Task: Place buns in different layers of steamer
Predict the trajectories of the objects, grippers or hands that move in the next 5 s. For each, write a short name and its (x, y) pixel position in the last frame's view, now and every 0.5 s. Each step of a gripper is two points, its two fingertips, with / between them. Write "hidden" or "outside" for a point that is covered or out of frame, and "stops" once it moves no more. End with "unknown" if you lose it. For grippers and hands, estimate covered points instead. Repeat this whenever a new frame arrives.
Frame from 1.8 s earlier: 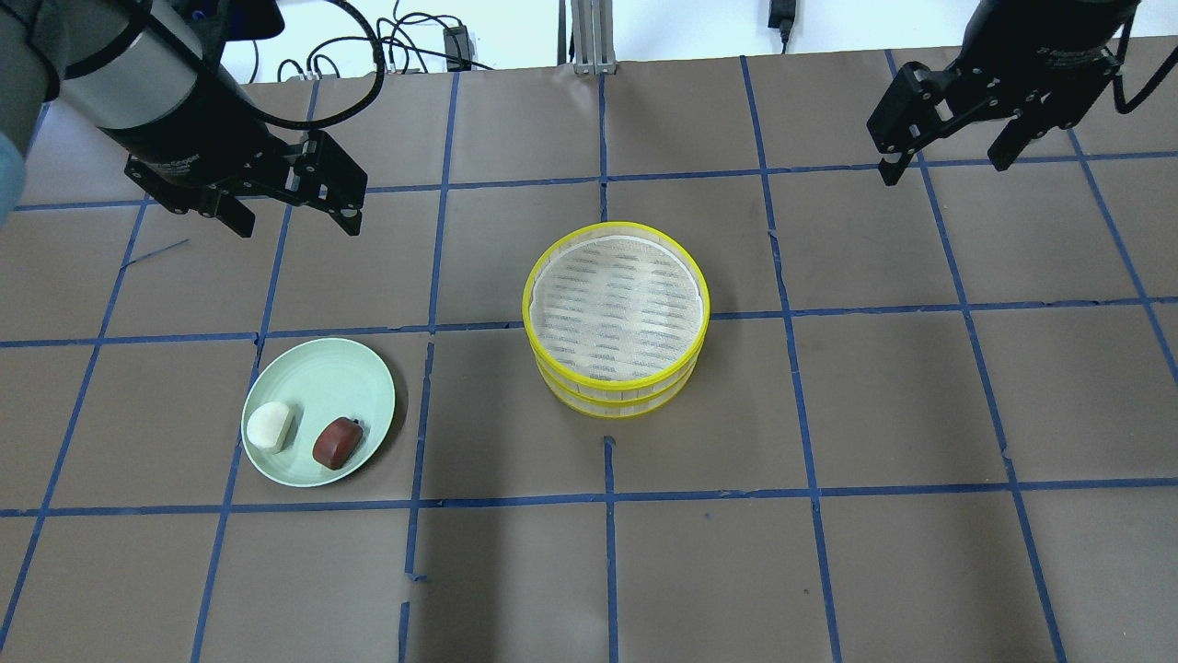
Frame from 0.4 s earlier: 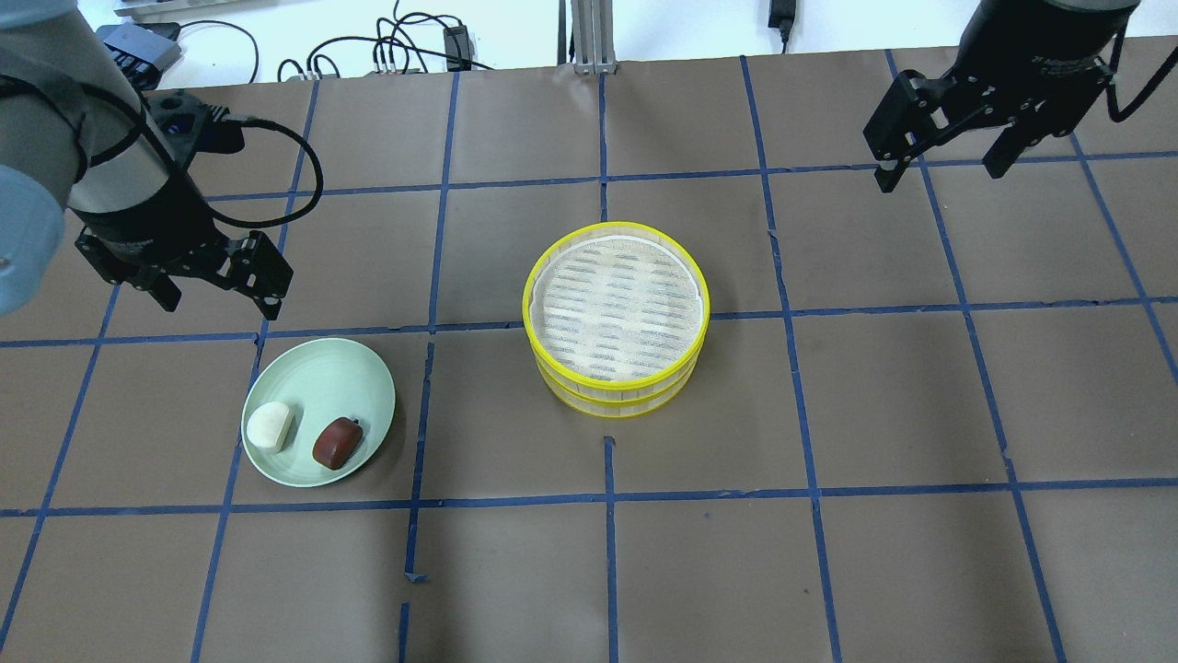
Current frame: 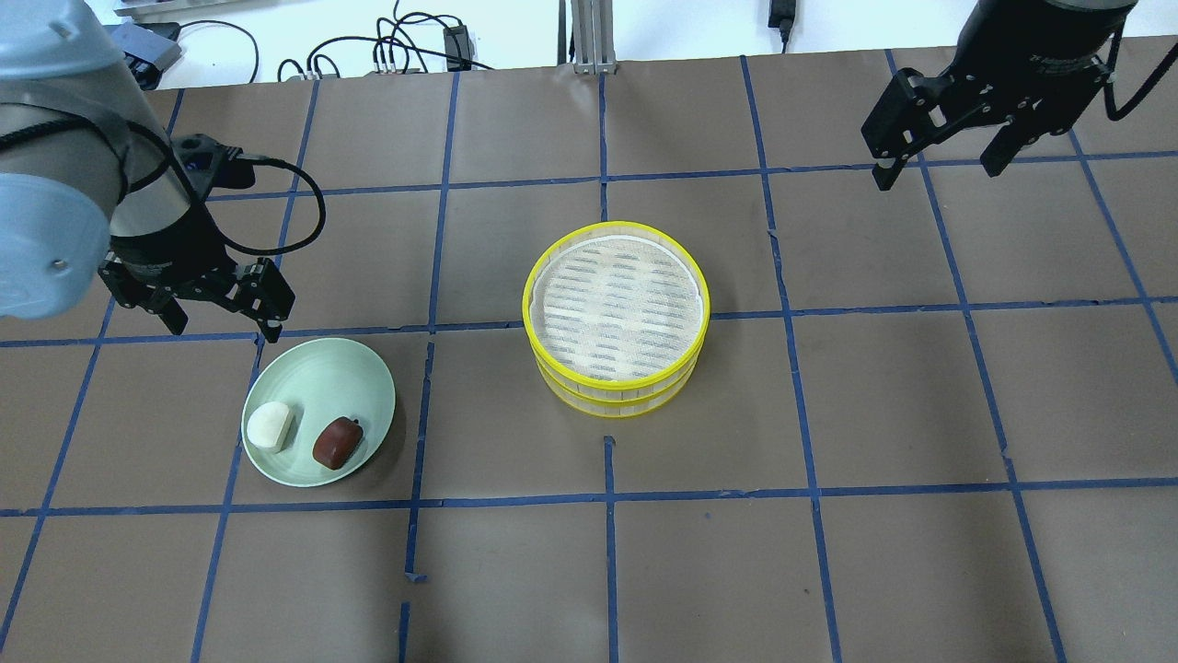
white bun: (269, 425) (269, 425) (269, 425) (269, 425) (267, 417) (264, 396) (274, 355) (290, 306) (305, 257) (367, 238) (502, 254)
yellow-rimmed steamer layer: (617, 313) (617, 313) (617, 313) (617, 313) (617, 313) (617, 313) (651, 299) (697, 280) (744, 260) (779, 264) (829, 273)
robot's left gripper: (193, 341)/(275, 349) (211, 384)/(284, 392) (223, 415)/(295, 422) (237, 424)/(300, 429) (256, 429)/(286, 432) (260, 402)/(266, 403) (248, 315)/(252, 316) (253, 280)/(256, 280) (293, 257)/(296, 257) (412, 228)/(415, 228) (553, 259)/(556, 259)
robot's right gripper: (881, 180)/(981, 168) (867, 168)/(966, 155) (740, 187)/(825, 177) (665, 238)/(738, 231) (673, 280)/(735, 274) (688, 301)/(723, 298) (709, 302)/(715, 301) (729, 286)/(735, 286) (826, 253)/(832, 252) (886, 251)/(892, 250) (927, 257)/(933, 256)

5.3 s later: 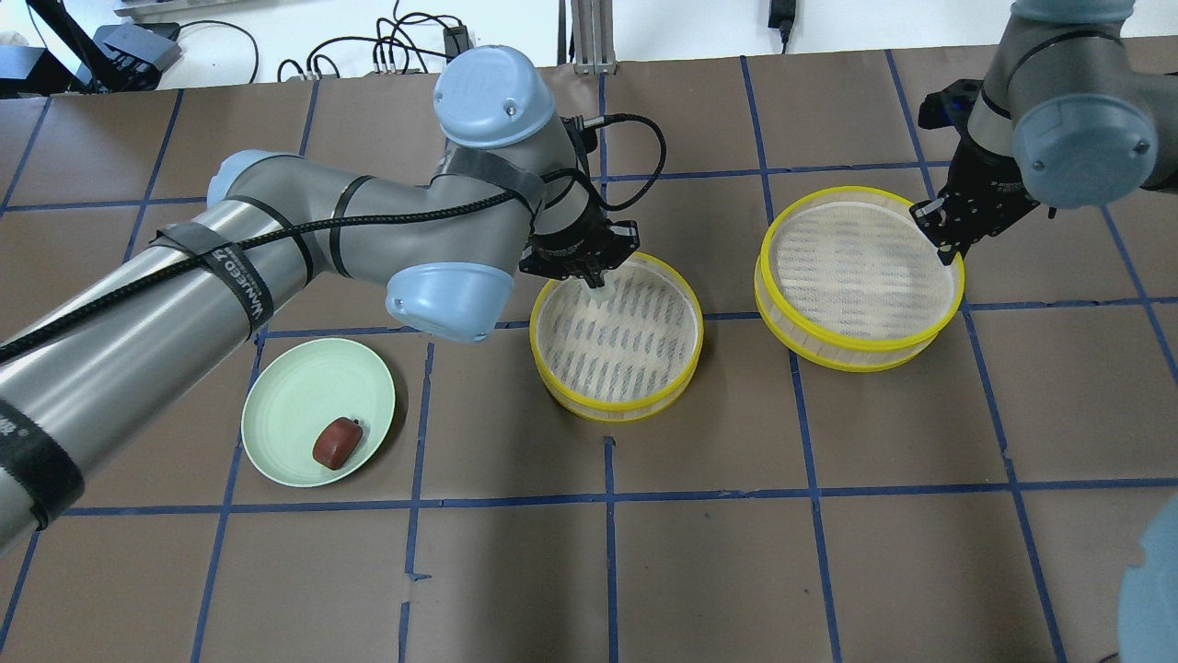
brown bun: (337, 442) (337, 442) (337, 442) (337, 442) (337, 442) (337, 442) (337, 442) (337, 442) (337, 442) (334, 411) (331, 366)
yellow-rimmed steamer layer: (860, 278) (863, 280) (863, 280) (849, 269) (801, 261) (731, 264) (675, 276) (631, 290) (621, 298) (618, 304) (615, 310)
robot's left gripper: (592, 278)/(595, 278) (591, 300)/(612, 295) (488, 257)/(560, 249) (333, 276)/(412, 281) (296, 361)/(374, 371) (289, 405)/(365, 417) (297, 414)/(369, 425) (306, 420)/(373, 430) (312, 437)/(363, 445) (330, 434)/(345, 436) (325, 358)/(332, 359)
robot's right gripper: (945, 259)/(951, 258) (950, 261)/(956, 260) (950, 260)/(956, 259) (943, 250)/(949, 249) (894, 247)/(900, 246) (814, 261)/(821, 261) (764, 283)/(770, 284) (714, 303)/(720, 304) (711, 309)/(716, 310) (706, 314)/(712, 315) (704, 319)/(710, 319)

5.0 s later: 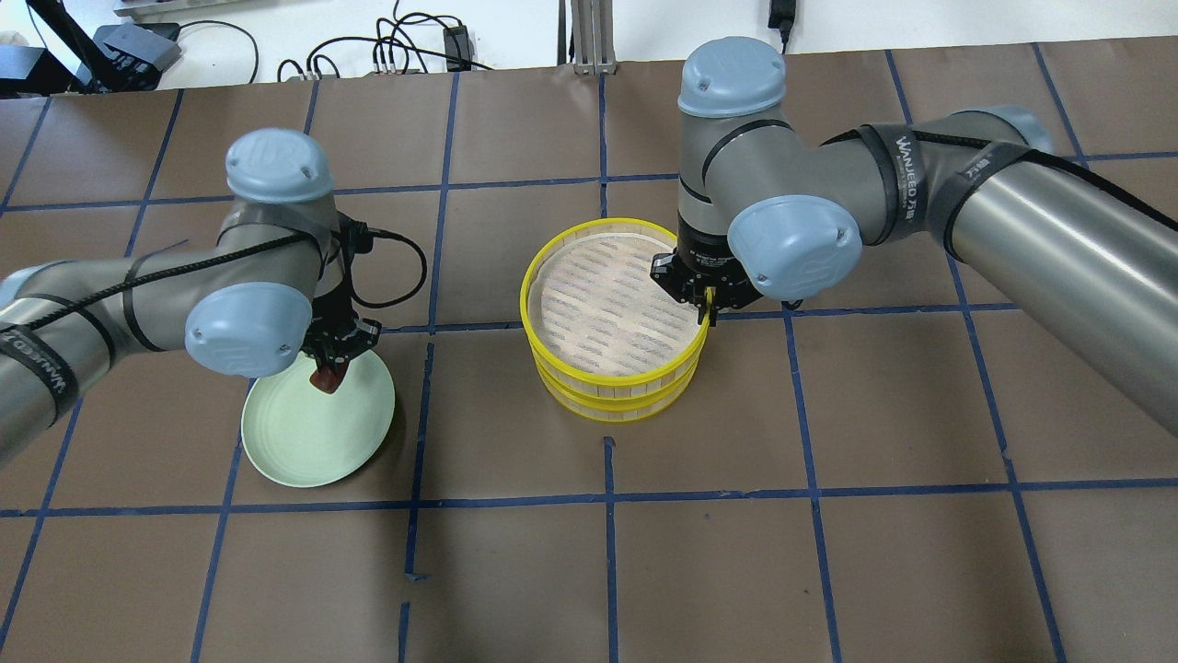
brown bun: (331, 368) (323, 306) (318, 294) (324, 267) (340, 251) (354, 245) (390, 248) (464, 246) (605, 254) (619, 273) (600, 264)
robot's left gripper: (325, 360)/(332, 361) (316, 297)/(324, 298) (312, 281)/(320, 281) (317, 262)/(326, 262) (337, 238)/(344, 238) (346, 239)/(353, 239) (366, 240)/(373, 240) (472, 232)/(478, 232) (600, 245)/(606, 244) (597, 283)/(641, 278) (466, 254)/(546, 253)
robot's right gripper: (704, 318)/(710, 319) (706, 324)/(712, 324) (705, 325)/(711, 326) (703, 323)/(709, 324) (703, 325)/(710, 326) (692, 310)/(741, 315) (771, 226)/(855, 230) (817, 167)/(914, 170) (818, 181)/(920, 182) (830, 177)/(933, 178) (829, 186)/(930, 188)

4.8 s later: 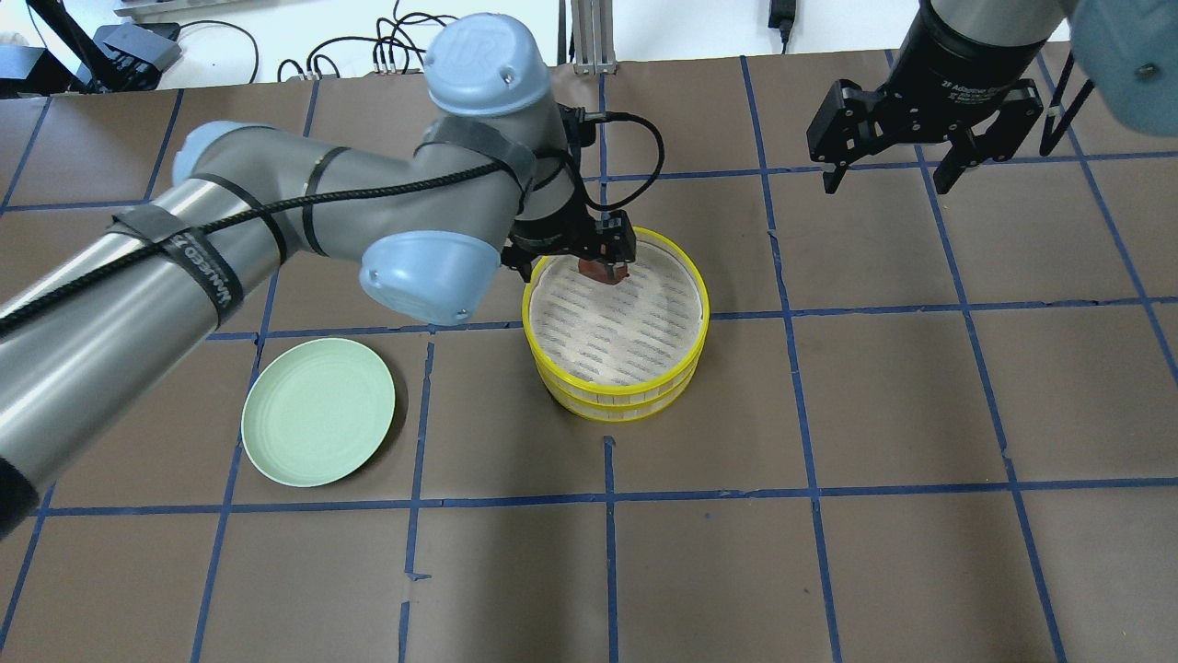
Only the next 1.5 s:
robot's left gripper: (530, 274)/(606, 271) (301, 226)/(393, 221) (209, 228)/(312, 217) (212, 242)/(315, 230)

